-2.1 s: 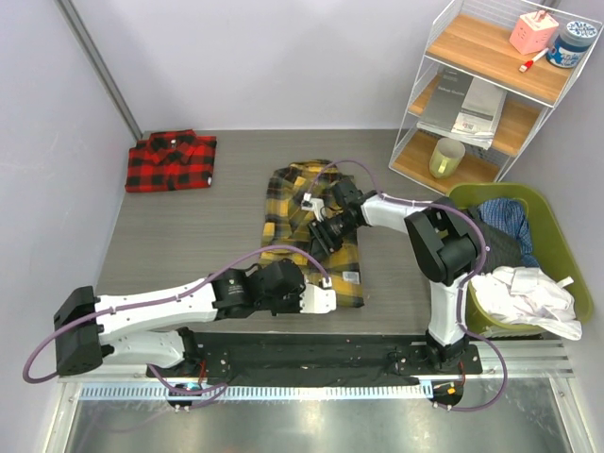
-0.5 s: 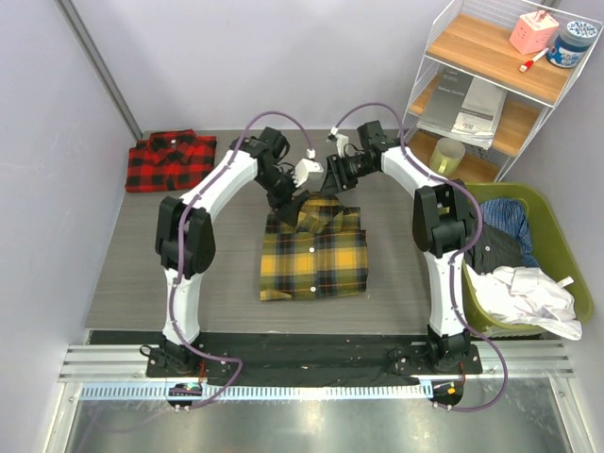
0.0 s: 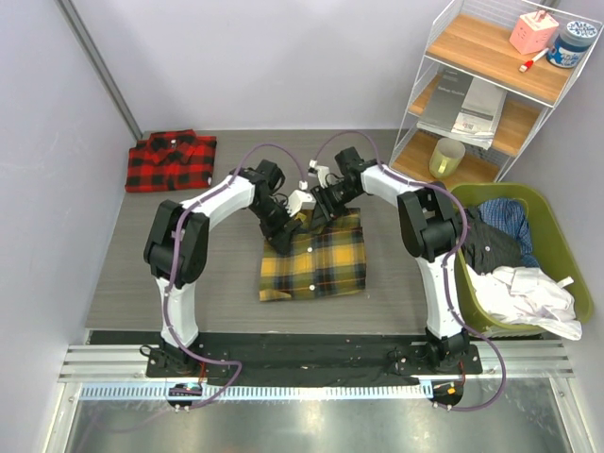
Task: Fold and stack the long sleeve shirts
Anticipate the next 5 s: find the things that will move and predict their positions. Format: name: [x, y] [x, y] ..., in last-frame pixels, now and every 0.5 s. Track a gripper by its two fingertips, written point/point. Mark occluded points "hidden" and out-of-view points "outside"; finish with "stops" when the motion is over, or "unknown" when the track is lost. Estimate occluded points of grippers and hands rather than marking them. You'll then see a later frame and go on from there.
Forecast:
yellow plaid shirt: [312, 253] [309, 262] [309, 262] [309, 262] [309, 262] [309, 262] [309, 262] [309, 262] [311, 260] [307, 269] [299, 285]
robot's left gripper: [282, 241]/[288, 252] [273, 245]/[279, 261] [274, 242]/[283, 259] [286, 233]/[295, 247] [292, 236]/[298, 248] [300, 234]/[303, 247] [303, 247]/[303, 262] [291, 263]/[292, 277] [297, 253]/[297, 255] [298, 239]/[298, 239] [282, 277]/[283, 278]
robot's right gripper: [311, 228]/[316, 225] [311, 230]/[319, 226] [348, 239]/[360, 240] [347, 265]/[361, 272] [349, 261]/[361, 271] [362, 258]/[367, 264] [362, 225]/[368, 229] [329, 220]/[334, 221] [312, 215]/[316, 215] [313, 226]/[316, 225] [302, 253]/[305, 253]

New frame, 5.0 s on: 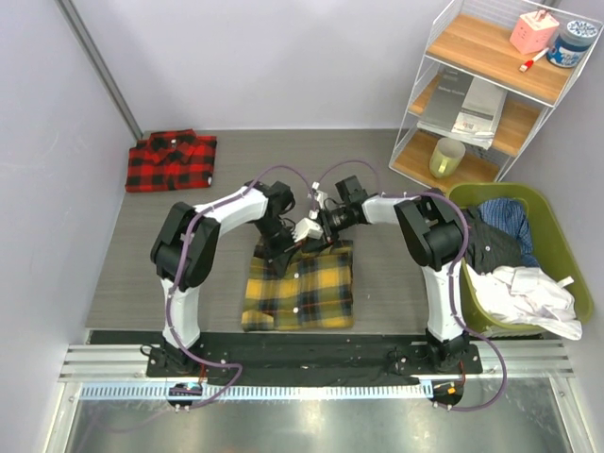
yellow plaid shirt: [299, 285] [296, 287] [296, 287] [301, 283] [300, 278] [300, 273] [299, 270] [299, 270] [299, 269] [301, 254] [303, 245]
robot's left gripper: [283, 275]/[284, 276] [288, 261]/[291, 273] [290, 269]/[291, 273] [298, 252]/[298, 252] [298, 241]/[298, 241] [299, 236]/[299, 236] [299, 229]/[301, 234] [269, 212]/[276, 223] [274, 222]/[280, 232] [271, 227]/[271, 227] [263, 217]/[269, 220]
robot's right gripper: [303, 250]/[306, 250] [303, 218]/[307, 217] [305, 238]/[308, 237] [307, 239]/[309, 238] [307, 239]/[310, 237] [307, 238]/[309, 237] [308, 225]/[314, 222] [338, 215]/[352, 214] [343, 245]/[356, 241] [348, 234]/[348, 233] [338, 219]/[348, 214]

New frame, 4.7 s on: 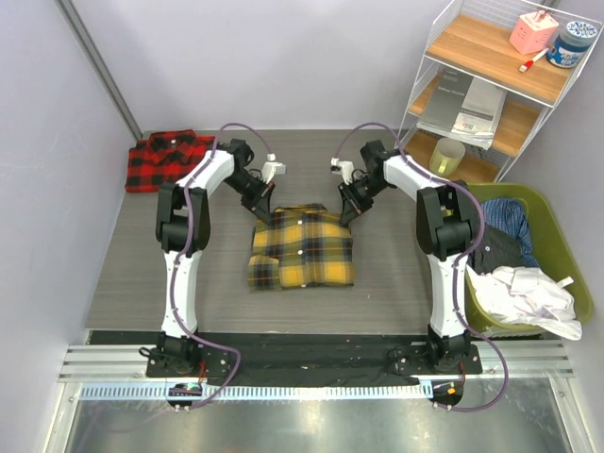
robot's left gripper: [270, 222]/[270, 222] [249, 207]/[264, 213] [268, 223]/[281, 221] [284, 269]/[299, 256] [266, 270]/[280, 256] [288, 250]/[303, 243] [268, 253]/[283, 246] [290, 213]/[303, 209] [268, 225]/[280, 216] [291, 209]/[303, 202] [277, 223]/[290, 219]
robot's right gripper: [344, 223]/[345, 223] [336, 206]/[355, 199] [325, 241]/[338, 235] [310, 261]/[324, 266] [319, 258]/[331, 269] [313, 238]/[324, 243] [318, 251]/[330, 251] [308, 215]/[317, 215] [316, 217]/[323, 218] [317, 213]/[324, 214] [321, 221]/[332, 220]

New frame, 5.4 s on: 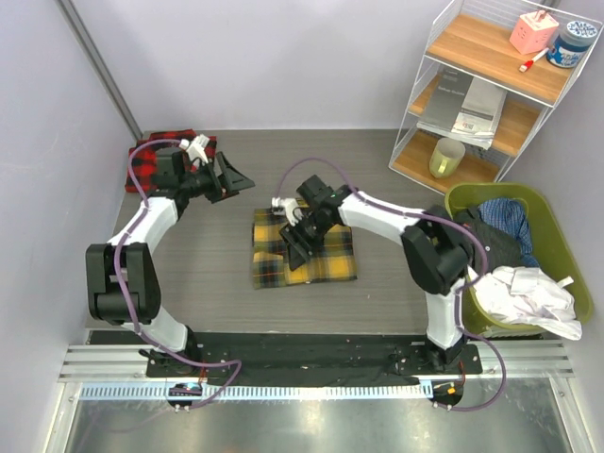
yellow plaid shirt: [304, 244] [323, 255] [331, 263] [312, 267] [311, 268] [311, 268] [309, 268] [282, 239] [224, 177] [248, 219] [258, 234]
robot's left gripper: [241, 192]/[255, 183] [229, 203]/[246, 197] [231, 228]/[248, 224] [242, 257]/[255, 248] [257, 259]/[263, 246] [272, 256]/[278, 245] [286, 263]/[292, 255] [272, 231]/[273, 231] [245, 177]/[247, 178] [269, 244]/[270, 247] [288, 227]/[305, 244]
robot's right gripper: [292, 268]/[300, 260] [353, 282]/[354, 265] [328, 258]/[339, 245] [312, 270]/[310, 251] [312, 271]/[309, 252] [311, 271]/[309, 252] [310, 270]/[309, 252] [312, 251]/[319, 232] [344, 220]/[361, 215] [345, 228]/[362, 226] [350, 227]/[366, 227]

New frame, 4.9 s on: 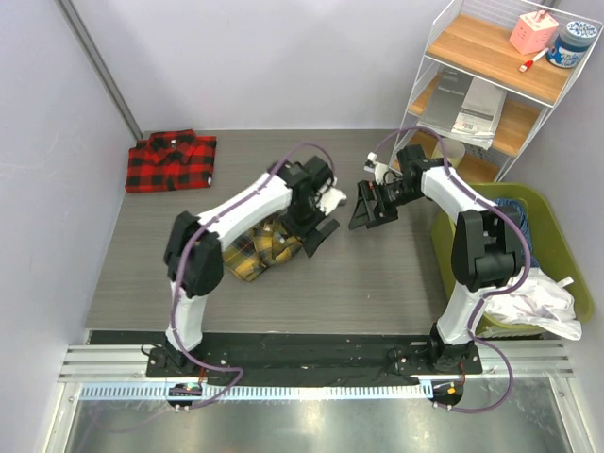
yellow plaid shirt: [259, 235] [258, 230] [266, 235] [277, 243] [282, 253] [287, 267] [289, 269] [292, 265] [297, 262] [302, 259] [302, 259]
robot's left gripper: [293, 237]/[311, 255] [236, 247]/[240, 255] [308, 282]/[313, 287] [253, 184]/[267, 190] [251, 264]/[255, 266] [246, 229]/[258, 231] [254, 234]/[259, 235] [247, 225]/[258, 228] [257, 216]/[257, 216] [251, 218]/[259, 219] [253, 232]/[262, 231]
robot's right gripper: [349, 228]/[366, 227] [349, 231]/[364, 232] [360, 223]/[376, 226] [357, 237]/[374, 238] [356, 255]/[373, 256] [353, 244]/[364, 243] [343, 249]/[346, 248] [345, 237]/[345, 237] [346, 230]/[346, 230] [346, 223]/[346, 223] [344, 221]/[352, 217]

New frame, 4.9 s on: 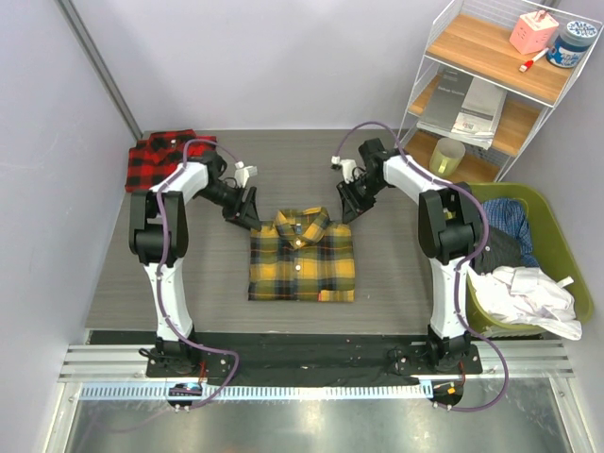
yellow plaid shirt: [302, 259] [302, 259] [302, 259] [302, 259] [303, 247] [303, 242] [303, 242] [303, 242] [309, 235] stops
robot's left gripper: [253, 229]/[262, 229] [254, 233]/[260, 232] [254, 230]/[260, 230] [257, 228]/[257, 228] [253, 218]/[253, 218] [225, 211]/[244, 207] [202, 206]/[223, 194] [185, 234]/[201, 212] [202, 263]/[214, 239] [233, 259]/[243, 235] [259, 259]/[267, 234]
robot's right gripper: [344, 223]/[349, 220] [345, 229]/[355, 227] [343, 229]/[349, 228] [345, 228]/[345, 228] [348, 218]/[348, 218] [347, 203]/[357, 199] [282, 269]/[285, 256] [258, 294]/[259, 280] [262, 283]/[262, 282] [272, 260]/[272, 259] [271, 262]/[271, 262]

